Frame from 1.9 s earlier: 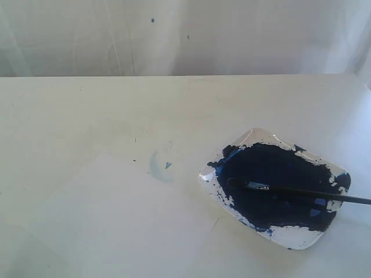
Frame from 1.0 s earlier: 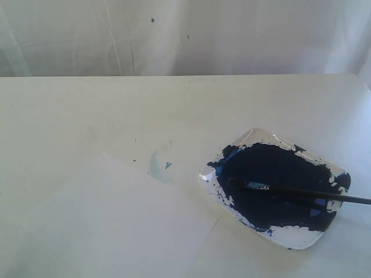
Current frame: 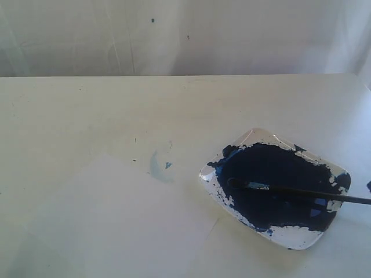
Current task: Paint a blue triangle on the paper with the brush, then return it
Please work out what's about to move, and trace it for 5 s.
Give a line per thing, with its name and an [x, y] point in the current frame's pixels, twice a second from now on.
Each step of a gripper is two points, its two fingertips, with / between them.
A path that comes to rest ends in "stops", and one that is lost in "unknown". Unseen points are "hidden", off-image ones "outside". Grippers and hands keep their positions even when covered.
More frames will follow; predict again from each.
robot's right gripper: outside outside [364, 174]/[364, 174] [355, 177]/[361, 197] [357, 181]/[361, 201] [363, 185]/[366, 206] [362, 193]/[365, 214] [362, 189]/[364, 209] [361, 191]/[363, 211] [361, 191]/[363, 211] [359, 198]/[361, 218]

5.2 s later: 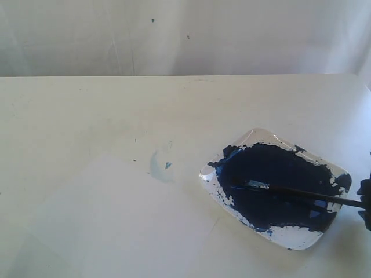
black paintbrush: [305, 195] [305, 195] [305, 195] [306, 196] [306, 201] [313, 168] [320, 135] [323, 105] [316, 107] [316, 105] [315, 95]
robot's right gripper: [361, 194]/[363, 214] [361, 193]/[363, 213] [361, 194]/[363, 213] [359, 204]/[361, 217] [360, 205]/[361, 213] [362, 201]/[362, 207] outside [321, 65]/[327, 64] [307, 77]/[313, 75] [307, 82]/[313, 80] [310, 64]/[316, 62]

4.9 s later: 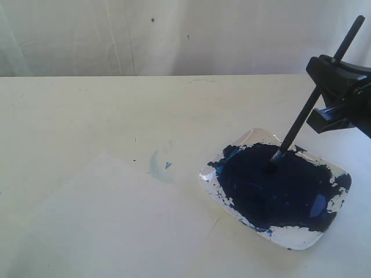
black paintbrush: [315, 94] [315, 96] [319, 93] [321, 92] [321, 93] [320, 93] [318, 94] [318, 93] [316, 94] [299, 92] [256, 86]
robot's left gripper: outside outside outside outside outside [56, 218]/[57, 218] [45, 208]/[46, 208] [47, 223]/[48, 224] [48, 233]/[49, 234] stops
robot's right gripper: [311, 62]/[317, 60] [309, 65]/[315, 63] [315, 61]/[320, 60] [319, 58]/[325, 57] [320, 58]/[326, 57] [320, 58]/[326, 57] [316, 60]/[322, 59] [315, 60]/[321, 59] [312, 62]/[317, 61] [311, 63]/[316, 62] [297, 60]/[302, 57]

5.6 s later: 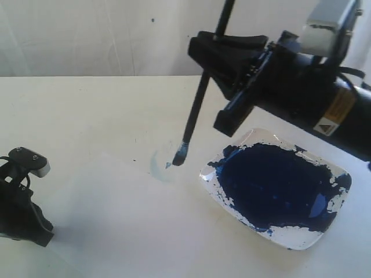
black paintbrush: [204, 80] [103, 119] [100, 130] [97, 133] [98, 137] [99, 141] [120, 128] [141, 116] [103, 106] [88, 133] [87, 141]
robot's right gripper: [184, 47]/[188, 42] [81, 85]/[86, 81] [76, 101]/[81, 97] [76, 102]/[81, 98] [70, 113]/[75, 109] [78, 107]/[83, 103] [107, 96]/[112, 93] [128, 84]/[132, 81] [75, 73]/[81, 69] [61, 103]/[69, 100] [62, 104]/[70, 101]

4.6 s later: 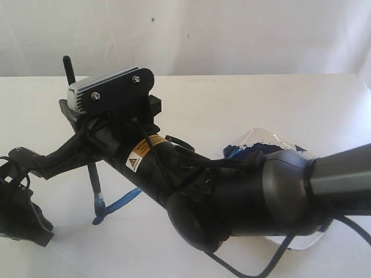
black paintbrush: [85, 138] [88, 141] [90, 145] [94, 148] [106, 146] [126, 142] [142, 138] [149, 126] [139, 109] [130, 109] [130, 113]
robot's right gripper: [62, 104]/[69, 101] [62, 104]/[70, 101] [66, 111]/[73, 108] [72, 115]/[79, 112] [85, 113]/[92, 110] [106, 110]/[113, 108] [128, 106]/[134, 104] [134, 93]/[141, 90] [127, 77]/[134, 74] [115, 86]/[122, 84] [115, 83]/[122, 81]

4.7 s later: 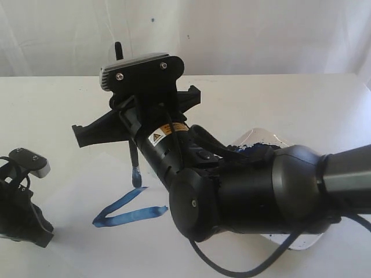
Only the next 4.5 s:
black paintbrush: [129, 115] [130, 112] [132, 111] [139, 105] [138, 112] [138, 108] [138, 109] [139, 116] [141, 118] [147, 119]
robot's right gripper: [114, 85]/[121, 83] [116, 83]/[123, 81] [118, 80]/[125, 78] [125, 73]/[132, 71] [126, 77]/[133, 76] [127, 75]/[133, 74] [127, 76]/[133, 75] [127, 83]/[133, 81] [128, 89]/[134, 88] [138, 93]/[144, 92]

